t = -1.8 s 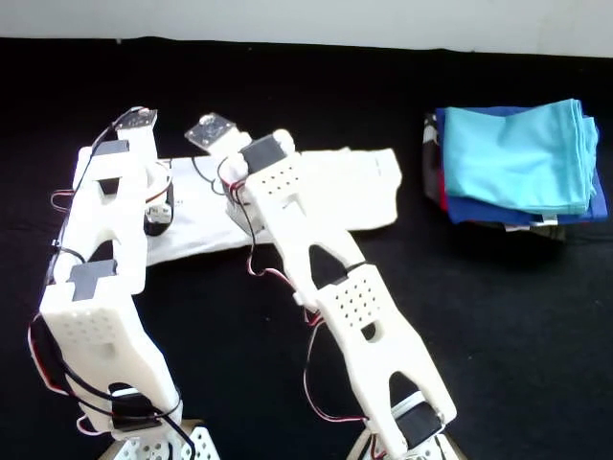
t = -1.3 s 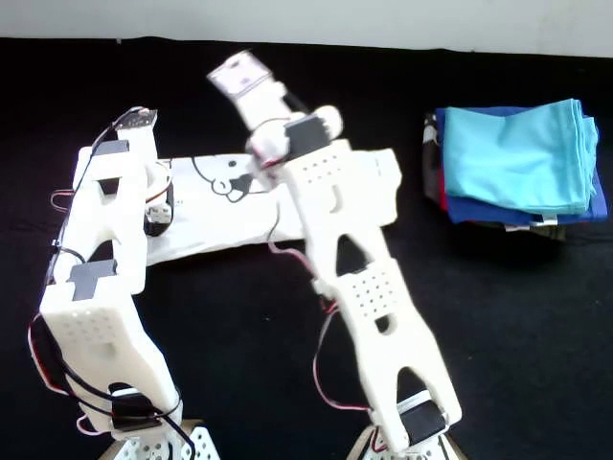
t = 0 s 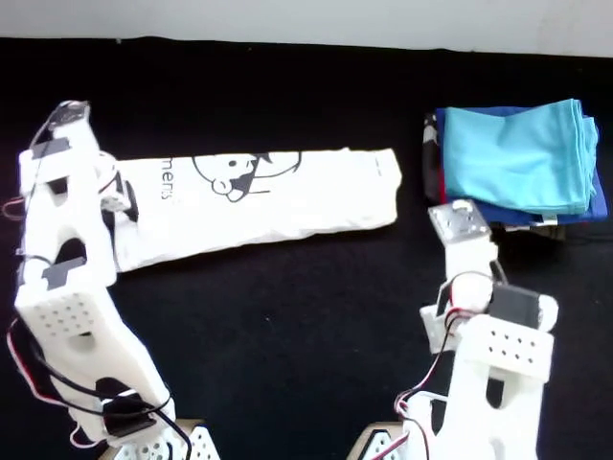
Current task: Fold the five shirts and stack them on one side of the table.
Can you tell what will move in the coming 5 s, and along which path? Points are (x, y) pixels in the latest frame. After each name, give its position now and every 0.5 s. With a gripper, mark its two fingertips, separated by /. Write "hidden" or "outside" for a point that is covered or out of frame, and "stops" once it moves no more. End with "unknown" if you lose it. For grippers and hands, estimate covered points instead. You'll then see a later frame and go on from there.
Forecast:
white printed shirt: (251, 199) (208, 204) (120, 217) (165, 204) (199, 199) (199, 199) (198, 198) (202, 199) (207, 200) stops
left gripper: (134, 219)/(122, 218) (84, 222)/(76, 222) (9, 223)/(1, 225) (136, 192)/(127, 191) (215, 190)/(207, 187) (214, 186)/(206, 183) (214, 182)/(205, 180) (199, 183)/(190, 182) (180, 186)/(171, 185) (162, 189)/(152, 188) (150, 181)/(137, 181)
right gripper: (446, 333)/(457, 331) (436, 340)/(447, 338) (439, 328)/(449, 328) (444, 316)/(455, 317) stops

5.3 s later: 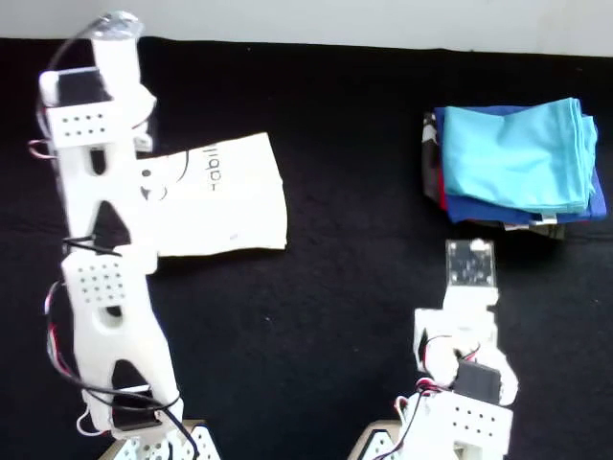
white printed shirt: (212, 199) (212, 199) (212, 199) (212, 198) (212, 197) (234, 194) (307, 176) (400, 163) (411, 177) (446, 172) (466, 188)
left gripper: (137, 168)/(123, 169) (142, 202)/(123, 203) (132, 224)/(116, 226) (123, 246)/(109, 249) (113, 268)/(102, 272) stops
right gripper: (442, 326)/(452, 326) (408, 271)/(420, 267) (361, 245)/(372, 242) (315, 218)/(325, 217) (268, 192)/(278, 192) (292, 186)/(300, 184) (359, 161)/(366, 159) (447, 148)/(454, 148) (463, 165)/(471, 164) (495, 152)/(503, 151) (518, 175)/(526, 174)

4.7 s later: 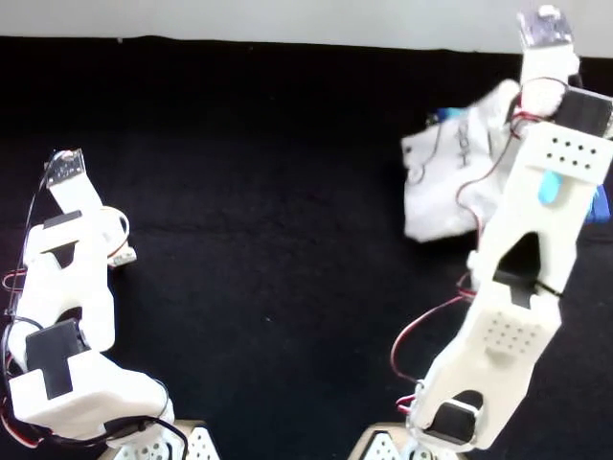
white printed shirt: (469, 170) (465, 186) (477, 155) (509, 154) (516, 159) (517, 164) stops
right gripper: (517, 144)/(525, 144) (517, 175)/(525, 174) (522, 138)/(530, 137) (563, 142)/(571, 141) (574, 148)/(584, 148) (574, 152)/(592, 154) (567, 141)/(585, 144) (549, 125)/(562, 127) (505, 125)/(517, 125) (462, 125)/(472, 123) (425, 147)/(435, 144)

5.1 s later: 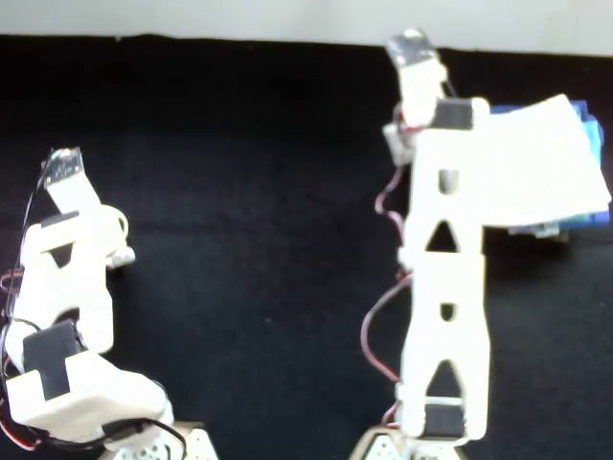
left gripper: (112, 267)/(101, 271) (112, 267)/(101, 271) (112, 267)/(101, 271) (112, 267)/(101, 271) (108, 266)/(96, 270) (98, 263)/(86, 267) (116, 287)/(105, 291) (135, 312)/(125, 314) (150, 332)/(141, 333) (155, 333)/(146, 333) (163, 334)/(153, 333)
right gripper: (419, 152)/(428, 149) (457, 127)/(466, 126) (496, 135)/(506, 135) (535, 143)/(545, 144) (555, 131)/(565, 133) (546, 95)/(556, 99) (503, 180)/(513, 183) (460, 266)/(470, 268) (424, 335)/(435, 336) (420, 340)/(430, 341) (420, 340)/(430, 341)

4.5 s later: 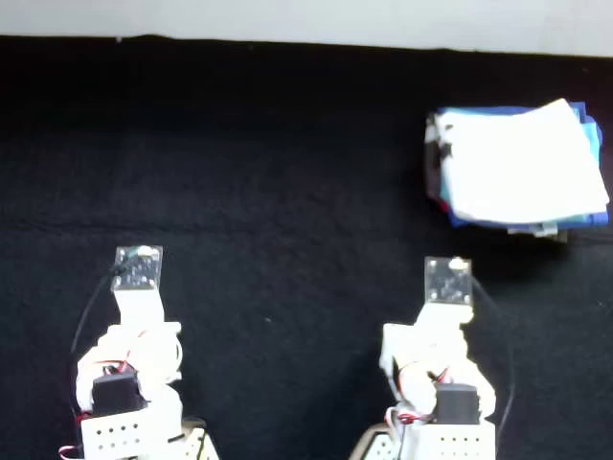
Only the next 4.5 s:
left gripper: (155, 333)/(146, 333) (163, 334)/(153, 333) (170, 335)/(160, 333) stops

